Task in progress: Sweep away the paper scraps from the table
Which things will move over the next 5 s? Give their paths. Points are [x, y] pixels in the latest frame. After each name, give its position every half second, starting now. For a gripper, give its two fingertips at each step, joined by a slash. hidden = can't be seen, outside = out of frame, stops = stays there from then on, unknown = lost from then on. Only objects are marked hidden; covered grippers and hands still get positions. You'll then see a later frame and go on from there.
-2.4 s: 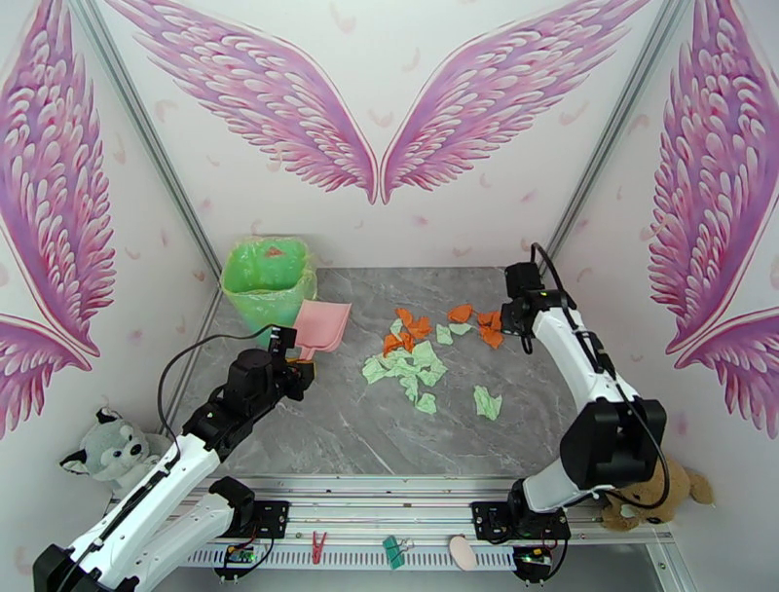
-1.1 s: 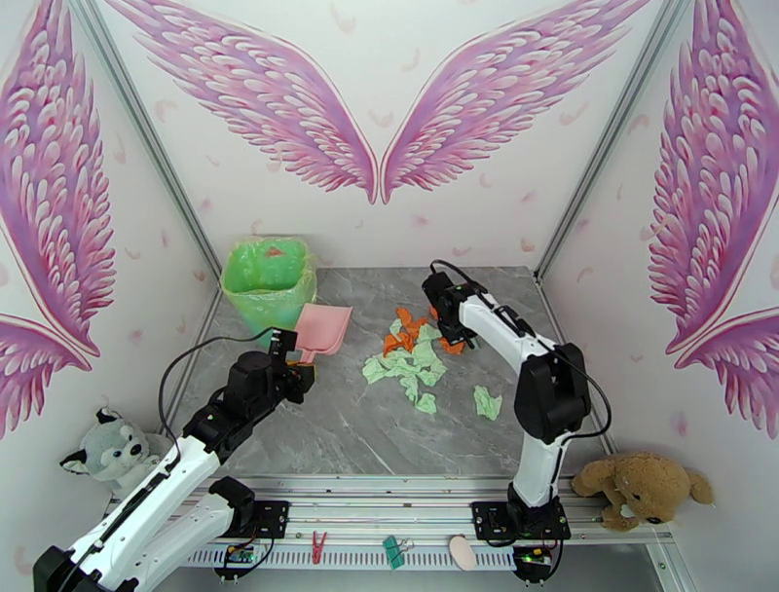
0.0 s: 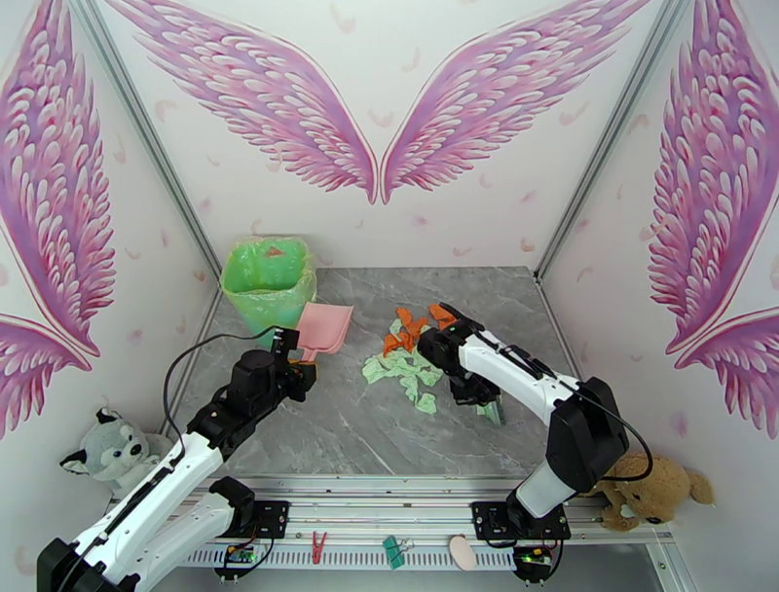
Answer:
pink dustpan: [323, 331] [323, 333] [347, 362] [362, 407] [375, 432] [383, 429] [390, 425] [397, 420] [402, 413] [407, 404] [413, 397]
green hand brush: [492, 406] [448, 379] [449, 355] [461, 327] [461, 300] [459, 311] [457, 322] [449, 339] [431, 358] [420, 367] [437, 351]
green paper scrap: [486, 404] [441, 376] [441, 374] [442, 374] [442, 374] [442, 374] [442, 374] [438, 381] [426, 395] [416, 403] [419, 397]
green paper scrap: [426, 403] [426, 403] [426, 403] [426, 403] [426, 403] [426, 403] [426, 403] [425, 407] [419, 414] [412, 416] [415, 409]
green paper scrap: [409, 386] [409, 386] [408, 386] [408, 386] [408, 386] [408, 386] [408, 386] [407, 389] [402, 395] [398, 398] [402, 393]
green paper scrap: [377, 368] [377, 368] [377, 367] [377, 367] [377, 368] [377, 368] [377, 368] [373, 368] [361, 370] [351, 373] [351, 373]
green paper scrap: [398, 363] [398, 363] [398, 363] [398, 363] [398, 363] [398, 363] [398, 363] [394, 365] [383, 378] [374, 391] [375, 391]
green paper scrap: [424, 354] [421, 352] [422, 352] [422, 352] [422, 352] [422, 352] [422, 352] [415, 358] [397, 365] [382, 368] [383, 366]
green paper scrap: [397, 328] [397, 328] [394, 328] [394, 328] [394, 328] [394, 328] [394, 328] [388, 329] [375, 332] [368, 334] [368, 334]
green paper scrap: [427, 334] [427, 334] [428, 334] [430, 334] [429, 334] [429, 334] [428, 334] [416, 339] [395, 348] [382, 353] [385, 350]
orange paper scrap: hidden hidden hidden [453, 349] [453, 350] [453, 351] [454, 352] [450, 360] [438, 380] [429, 395] [436, 385]
orange paper scrap: [453, 326] hidden hidden [453, 326] [453, 328] [451, 332] [448, 336] [439, 348] [420, 368] [406, 378] [409, 369]
orange paper scrap: [442, 313] [442, 313] hidden [442, 313] [441, 314] [437, 315] [434, 317] [425, 328] [409, 346] [399, 356] [404, 351]
orange paper scrap: [411, 323] [410, 323] [411, 323] [411, 323] [411, 323] [411, 323] [410, 323] [405, 324] [394, 328] stops
orange paper scrap: [398, 343] [397, 343] [397, 343] [397, 343] [397, 343] [397, 343] [397, 343] [388, 345] [369, 346] [357, 345] [357, 345]
left gripper: [301, 361]/[314, 362] [301, 362]/[314, 363] [319, 387]/[332, 392] [336, 425]/[346, 432] [352, 444]/[361, 454] [360, 441]/[368, 450] [367, 437]/[375, 447] [374, 432]/[382, 442] [378, 425]/[387, 435] [382, 417]/[390, 427] [387, 411]/[396, 421]
right gripper: [470, 395]/[482, 400] [443, 370]/[454, 376] [445, 349]/[452, 360] [457, 323]/[466, 333] [457, 298]/[467, 307] [452, 308]/[462, 315] [447, 317]/[458, 324] [437, 333]/[448, 339] [422, 353]/[433, 360] [417, 366]/[428, 373] [443, 362]/[452, 371]

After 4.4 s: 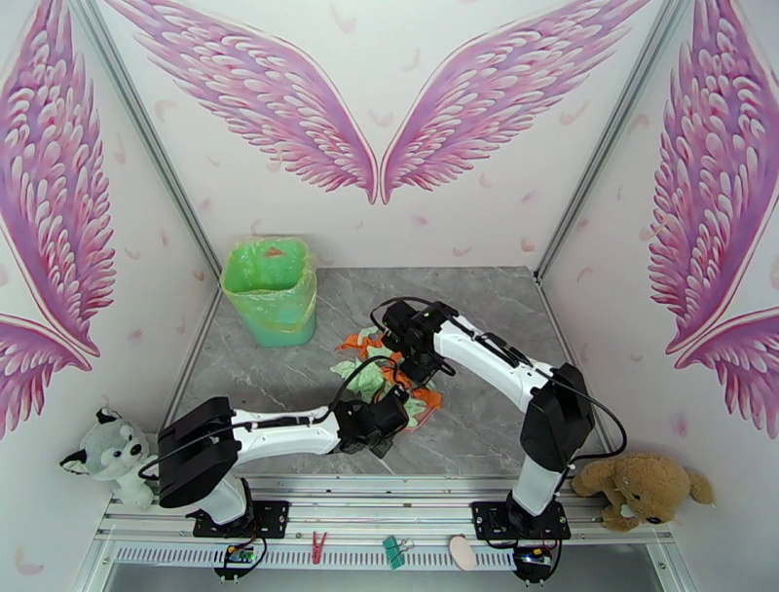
pink dustpan: [405, 406] [411, 400] [419, 387] [410, 350] [341, 305] [290, 284] [281, 276] [266, 265] [266, 257] [266, 250] [266, 247]
green hand brush: [417, 372] [432, 348] [459, 363] [477, 354] [475, 356] [471, 358] stops
green paper scrap: [415, 404] [417, 400] [424, 389] [414, 350] [345, 302] [293, 280] [282, 272] [264, 263] hidden hidden hidden
green paper scrap: [411, 418] [414, 410] [420, 401] [411, 364] [343, 315] [291, 292] [278, 281] [259, 272] hidden hidden hidden
green paper scrap: [397, 398] [400, 395] [407, 385] [399, 346] [329, 300] [278, 282] [268, 277] [250, 268] hidden hidden hidden
orange paper scrap: [427, 397] [435, 387] [443, 374] stops
orange paper scrap: [405, 380] [408, 372] [413, 359] [416, 365] stops
left gripper: [381, 418]/[389, 428] [386, 413]/[394, 423] [391, 404]/[400, 413] [380, 376]/[392, 383] [318, 334]/[331, 339] [270, 310]/[283, 312] [262, 298]/[274, 297] [251, 287]/[261, 284] [252, 285]/[260, 277] [254, 282]/[259, 271] [256, 280]/[259, 267]
right gripper: [413, 368]/[424, 375] [437, 357]/[447, 367] [465, 380]/[473, 389] [482, 375]/[491, 380] [480, 375]/[490, 380] [477, 377]/[486, 381] stops

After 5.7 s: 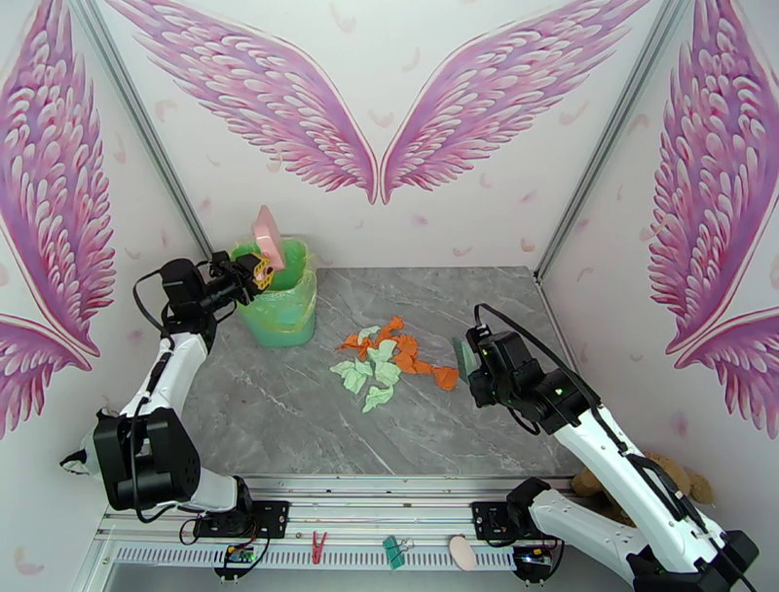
pink dustpan: [268, 242] [271, 265] [273, 288] [282, 324] [293, 347] [303, 351] [320, 367] [347, 418] [345, 434] [348, 431] [353, 428]
green hand brush: [466, 361] [443, 348] [421, 336] [370, 330] [358, 347] [388, 351] [420, 318] [458, 325] [452, 302] [447, 305] [441, 320]
green paper scrap: [352, 374] [352, 374] [352, 374] [352, 374] [356, 376] [371, 384] [379, 385] stops
green paper scrap: [385, 367] [385, 367] [385, 367] [385, 367] [389, 371] [403, 376] [411, 375] stops
green paper scrap: [368, 334] [368, 334] [368, 334] [368, 334] hidden [387, 333] [394, 336] stops
green paper scrap: [385, 350] [385, 350] [385, 350] [384, 351] [385, 361] [397, 368] [411, 363] stops
orange paper scrap: [416, 365] [416, 365] [416, 365] [416, 366] [421, 368] [434, 371] stops
orange paper scrap: [405, 346] [405, 346] [405, 346] [406, 351] [407, 354] hidden [431, 345] stops
orange paper scrap: [389, 329] [389, 329] [389, 329] [389, 329] hidden [403, 328] [410, 333] stops
orange paper scrap: [357, 345] [357, 345] [357, 345] [356, 347] [364, 351] [373, 350] [389, 351] stops
left gripper: [259, 278]/[259, 262] [258, 298]/[264, 290] [256, 318]/[268, 318] [261, 351]/[274, 355] [271, 369]/[283, 374] [281, 372]/[293, 377] [297, 384]/[308, 390] [324, 432]/[333, 442] [324, 447]/[334, 457] [328, 444]/[337, 454] [332, 442]/[342, 451]
right gripper: [473, 378]/[483, 382] [454, 358]/[459, 366] [434, 339]/[436, 350] [386, 325]/[386, 337] [375, 338]/[373, 349] [405, 344]/[404, 356] [436, 314]/[435, 326] [453, 319]/[460, 328] [445, 296]/[455, 303] [437, 296]/[448, 302] [429, 311]/[440, 317]

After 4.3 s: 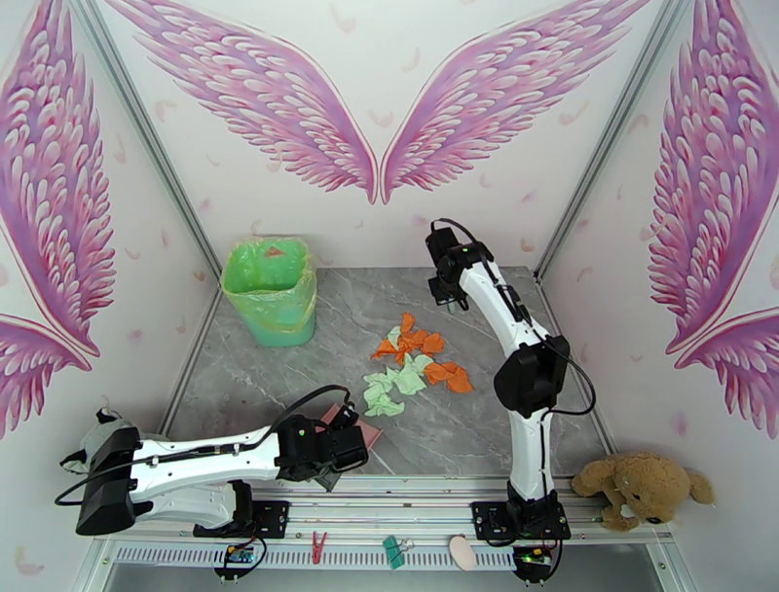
pink dustpan: [347, 432] [351, 429] [358, 426] [368, 421] [380, 411] [384, 398] [390, 389] [388, 395] [378, 416] [379, 439] [385, 440]
green hand brush: [448, 300] [446, 312] [434, 330] [423, 339] [410, 353] [406, 363] [423, 351] [450, 338] [460, 347] [464, 354] [455, 363]
green paper scrap: [379, 385] [379, 385] [378, 384] [378, 383] [370, 383] [378, 392] [389, 393] [383, 394] [365, 403] [365, 421] [375, 425]
green paper scrap: [385, 406] [385, 406] [386, 405] [390, 405] [391, 407] [392, 401] [392, 395] stops
green paper scrap: [411, 375] [411, 375] [410, 377] [404, 384] [401, 392] [405, 408] [414, 421] stops
green paper scrap: [394, 336] [394, 336] [392, 337] [384, 341] [368, 354] [353, 350] stops
green paper scrap: [411, 363] [411, 363] [408, 365] [397, 370] [385, 376] hidden hidden hidden [355, 374] stops
orange paper scrap: [438, 373] [438, 373] [438, 373] [437, 374] [436, 375] [435, 385] [435, 387] [434, 388] [433, 388] [432, 389] [425, 387]
orange paper scrap: [431, 345] [431, 345] [428, 347] [419, 355] [408, 370] [404, 380] [406, 383] [408, 374] [413, 373] [415, 373] [408, 376]
orange paper scrap: [410, 331] [410, 331] [408, 333] [400, 339] [386, 350] [378, 351] [382, 345] stops
orange paper scrap: [389, 351] [389, 351] [387, 351] [376, 354] [364, 361] [353, 361] stops
left gripper: [326, 446]/[336, 456] [330, 442]/[340, 452] [336, 439]/[346, 449] [345, 434]/[355, 443] [357, 421]/[366, 430] [362, 406]/[372, 416] [367, 398]/[376, 407] [364, 405]/[374, 414] [353, 430]/[362, 439] [354, 455]/[364, 465] [362, 456]/[371, 466]
right gripper: [438, 291]/[449, 297] [435, 302]/[446, 308] [422, 322]/[433, 328] [410, 332]/[421, 338] [398, 345]/[409, 352] [398, 355]/[408, 361] [417, 343]/[427, 350] [444, 331]/[454, 340] [450, 341]/[461, 349] [454, 348]/[464, 355] [445, 355]/[456, 363]

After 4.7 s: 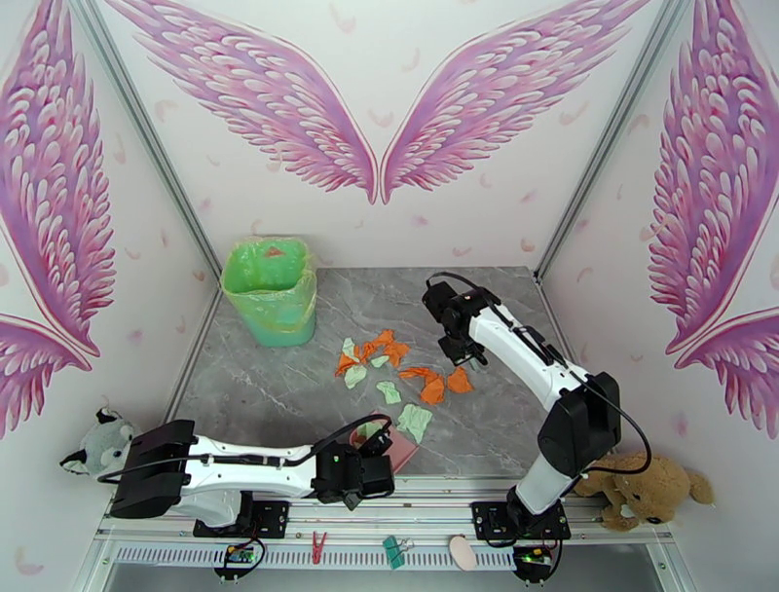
pink dustpan: [382, 448] [387, 435] [393, 421] [398, 408] [397, 397] [396, 384] [398, 367] [389, 333] [346, 288] [290, 268] [285, 263]
green hand brush: [465, 357] [449, 367] [433, 376] [417, 386] [424, 381] [436, 373] [451, 370] [464, 372] [465, 378] stops
green paper scrap: [370, 430] [379, 422] [387, 415] [396, 407] [393, 395] [389, 381] [388, 364] [378, 333] [340, 291] [286, 274] [279, 263]
green paper scrap: [388, 392] [389, 392] [389, 392] [389, 392] [388, 385] [384, 374] [382, 358] [372, 328] [332, 284] [284, 256] [278, 246]
green paper scrap: [414, 421] [411, 417] [407, 412] [404, 407] [403, 395] [401, 380] [402, 362] [393, 328] [354, 281] [295, 258] [284, 253]
orange paper scrap: [459, 381] [445, 389] [431, 396] [417, 403] [417, 393] [416, 375] [416, 355] [409, 318] [369, 270] [309, 246] [298, 244]
orange paper scrap: [432, 389] [420, 387] [408, 385] [396, 382] [398, 373] [401, 358] [401, 340] [393, 303] [354, 255] [290, 240] [295, 241]
orange paper scrap: [415, 373] [404, 379] [392, 385] [381, 391] [381, 383] [380, 369] [382, 343] [374, 305] [343, 272] [360, 319] [360, 320]
left gripper: [358, 465]/[368, 475] [364, 450]/[374, 460] [370, 435]/[380, 445] [376, 420]/[386, 430] [376, 412]/[386, 421] [375, 406]/[386, 413] [374, 393]/[385, 400] [364, 365]/[376, 371] [327, 324]/[340, 329] [273, 301]/[286, 305] [269, 294]/[279, 291]
right gripper: [454, 350]/[465, 357] [439, 359]/[450, 366] [424, 368]/[435, 376] [409, 378]/[420, 385] [416, 374]/[426, 382] [430, 369]/[440, 378] [445, 368]/[454, 377] [458, 371]/[468, 379] [460, 378]/[469, 387] stops

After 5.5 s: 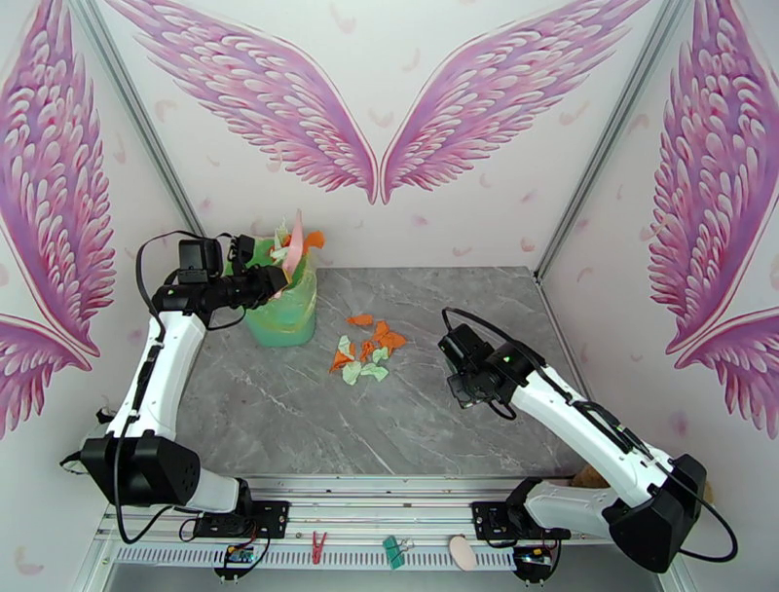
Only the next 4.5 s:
pink dustpan: [290, 256] [276, 240] [268, 240] [264, 239] [259, 226] [253, 235] [258, 252] [260, 256] stops
green hand brush: [461, 384] [460, 382] [460, 382] [455, 382] [413, 382] [307, 388] [240, 406] [238, 423] [270, 420] [321, 400]
green paper scrap: [280, 250] [260, 246] hidden hidden hidden hidden hidden hidden hidden hidden
green paper scrap: [281, 236] [257, 231] [234, 397] [224, 403] [224, 403] [224, 403] [224, 403] [225, 402] [251, 395] [274, 390]
orange paper scrap: [296, 242] [286, 246] [273, 250] hidden hidden hidden hidden hidden hidden hidden
orange paper scrap: [313, 241] [340, 315] stops
left gripper: [271, 286]/[279, 275] [268, 277]/[273, 263] [263, 280]/[266, 266] [263, 277]/[264, 263] [255, 268]/[258, 254] [245, 280]/[251, 269] [249, 294]/[255, 283] [251, 297]/[258, 287] stops
right gripper: [458, 386]/[467, 395] [458, 386]/[467, 395] [458, 386]/[467, 395] [455, 385]/[464, 395] [425, 382]/[429, 394] [326, 380]/[327, 392] [259, 392]/[260, 404] [255, 407]/[257, 419] [286, 404]/[288, 417] [334, 389]/[336, 401]

